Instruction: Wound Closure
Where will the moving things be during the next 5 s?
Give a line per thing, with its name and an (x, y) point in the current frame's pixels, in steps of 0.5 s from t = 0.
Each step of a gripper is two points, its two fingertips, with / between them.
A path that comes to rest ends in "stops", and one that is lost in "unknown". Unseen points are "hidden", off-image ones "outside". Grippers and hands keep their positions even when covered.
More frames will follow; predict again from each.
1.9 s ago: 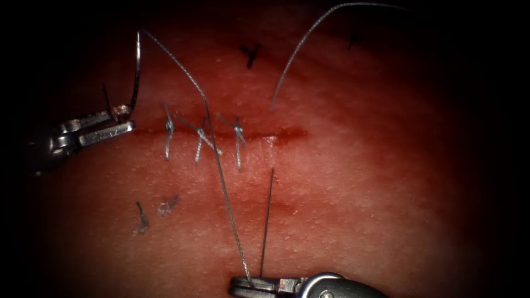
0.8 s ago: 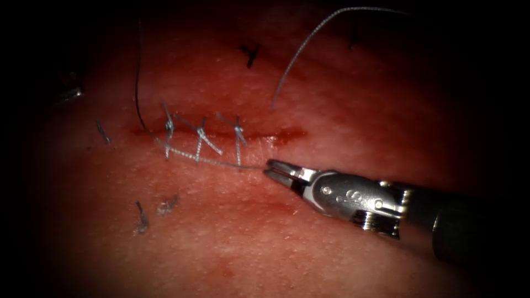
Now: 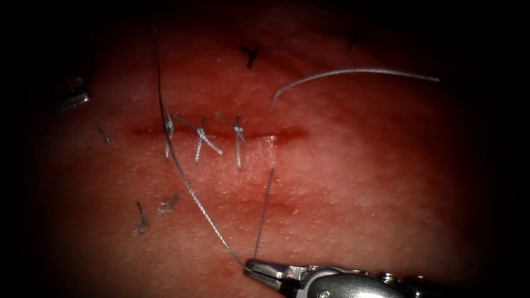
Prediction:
curved suture needle: (86, 66) (86, 68) (98, 71) (100, 71) (100, 71) (100, 71) (102, 72) (106, 74) stops
grey braided suture thread: (235, 153) (161, 174) (161, 172) (161, 156) (158, 158) (157, 164) (156, 170) stops
left gripper: (84, 83)/(89, 97) (84, 85)/(89, 99) (97, 93)/(103, 107) (100, 94)/(106, 109) (101, 94)/(107, 109) (101, 94)/(107, 109) (102, 95)/(108, 110) (107, 97)/(113, 112) stops
right gripper: (247, 262)/(244, 271) (214, 288)/(207, 297) (277, 172)/(262, 223) (255, 170)/(251, 185) (249, 187)/(246, 195) (276, 166)/(266, 192) (322, 118)/(299, 161) (303, 63)/(278, 90) (293, 62)/(270, 85) (303, 77)/(284, 99) (276, 71)/(271, 79)

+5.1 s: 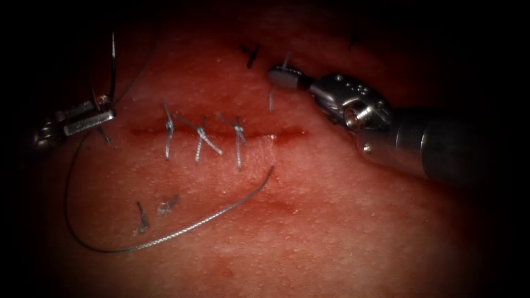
curved suture needle: (108, 74) (108, 75) (110, 77) (115, 81) (112, 90) (128, 118) (151, 139) (150, 139) (151, 139) (152, 143) (151, 149)
grey braided suture thread: (154, 170) (154, 169) (156, 165) (157, 161) (152, 157) (146, 147) (142, 139) (137, 137) (137, 138) (139, 144) (146, 152)
left gripper: (109, 99)/(115, 113) (109, 99)/(115, 114) (112, 100)/(118, 115) (125, 102)/(130, 116) (133, 112)/(138, 126) (129, 108)/(143, 159) (84, 88)/(97, 185) (41, 98)/(29, 178) outside (56, 150)/(45, 198) (92, 164)/(86, 195)
right gripper: (271, 70)/(268, 75) (261, 72)/(258, 78) (267, 76)/(263, 84) (295, 126)/(292, 134) (278, 135)/(275, 143) (266, 137)/(264, 145) (277, 149)/(274, 156) (289, 157)/(286, 165) (293, 159)/(291, 168) (297, 161)/(293, 177) (306, 165)/(296, 199)

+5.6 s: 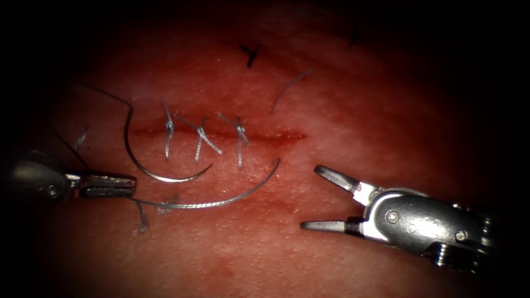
curved suture needle: (151, 157) (148, 163) (147, 166) (147, 166) (153, 173) (160, 182) (161, 184) (160, 181) (159, 178) (159, 171) (161, 159)
grey braided suture thread: (153, 161) (159, 168) (159, 165) (160, 167) (167, 174) (174, 182) (178, 186) (195, 177) (215, 165) (236, 142) (253, 117)
left gripper: (136, 180)/(135, 191) (165, 186)/(163, 197) (160, 178)/(158, 189) (168, 178)/(166, 190) (156, 172)/(156, 198) (138, 163)/(139, 207) (126, 182)/(126, 203) (134, 172)/(134, 183) (146, 149)/(146, 161) (174, 118)/(175, 129) (224, 93)/(226, 104)
right gripper: (316, 169)/(301, 225) (267, 168)/(258, 225) (295, 177)/(284, 233) (289, 166)/(276, 227) (282, 168)/(273, 213) (278, 176)/(274, 198) (274, 178)/(272, 190) (293, 152)/(290, 163) (317, 119)/(315, 129) (297, 106)/(296, 116) (243, 116)/(242, 127)

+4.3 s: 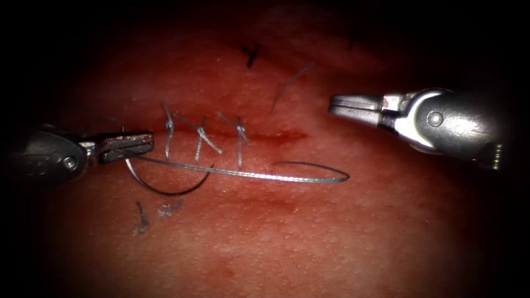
curved suture needle: (159, 176) (158, 164) (165, 151) (168, 159) (169, 165) (178, 155) (187, 150) (195, 149) (198, 167) (199, 173) (197, 164)
grey braided suture thread: (228, 157) (248, 120) (261, 112) (250, 121) (232, 123) (230, 109) (227, 104) (223, 105) (219, 136) (213, 143) (206, 123)
left gripper: (153, 136)/(153, 147) (205, 90)/(207, 103) (253, 96)/(255, 106) (244, 126)/(248, 137) (234, 111)/(237, 123) (246, 84)/(249, 96) (250, 99)/(252, 109) (254, 121)/(256, 130) (258, 167)/(260, 177) (258, 178)/(260, 189) (254, 146)/(254, 157)
right gripper: (331, 99)/(330, 109) (246, 115)/(245, 126) (239, 117)/(239, 128) (243, 82)/(233, 112) (242, 79)/(224, 134) (236, 103)/(226, 154) (243, 106)/(236, 154) (251, 108)/(244, 153) (260, 105)/(250, 146) (274, 99)/(258, 131) (286, 89)/(264, 110)

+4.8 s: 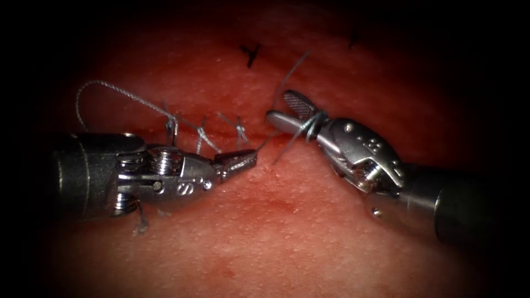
curved suture needle: (197, 166) (197, 161) (198, 154) (201, 141) (202, 136) (210, 127) (212, 106) (212, 109) (215, 124) (218, 140) (218, 154)
grey braided suture thread: (207, 127) (204, 115) (209, 101) (231, 79) (257, 83) (261, 95) (266, 112) (266, 120) (266, 121) (262, 127) (252, 143)
left gripper: (256, 152)/(257, 163) (250, 136)/(251, 147) (245, 104)/(246, 114) (234, 31)/(235, 40) outside outside outside outside outside (242, 82)/(242, 92) (249, 125)/(249, 135)
right gripper: (286, 94)/(267, 115) (288, 82)/(261, 102) (275, 82)/(251, 98) (270, 113)/(258, 121) (278, 154)/(271, 161) (275, 171)/(267, 178) (269, 220)/(260, 227) (269, 236)/(260, 243) (295, 217)/(273, 250) (301, 180)/(275, 223) (266, 128)/(254, 149)

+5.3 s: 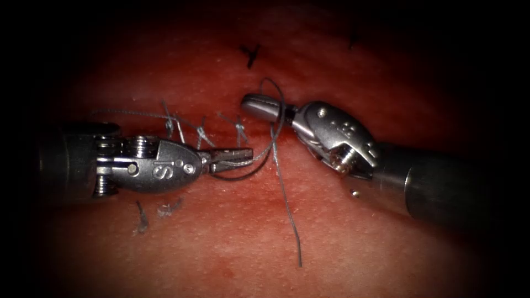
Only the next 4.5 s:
curved suture needle: (219, 162) (220, 161) (220, 160) (223, 160) (227, 162) (229, 162) (234, 168) (237, 174) (235, 178) (234, 182)
grey braided suture thread: (245, 153) (252, 147) (259, 142) (261, 149) (259, 153) (262, 156) (259, 160) (243, 174) (223, 194) (204, 214)
left gripper: (253, 151)/(253, 161) (245, 135)/(246, 143) (251, 120)/(250, 130) (257, 122)/(256, 133) (263, 128)/(262, 138) (262, 129)/(261, 139) (257, 142)/(256, 152) outside outside outside
right gripper: (245, 97)/(242, 104) (229, 96)/(227, 105) (235, 128)/(237, 136) (240, 160)/(263, 182) (241, 173)/(281, 201) (256, 190)/(298, 212) (273, 207)/(294, 217) (278, 187)/(285, 192) (279, 148)/(285, 153) (279, 108)/(285, 114)

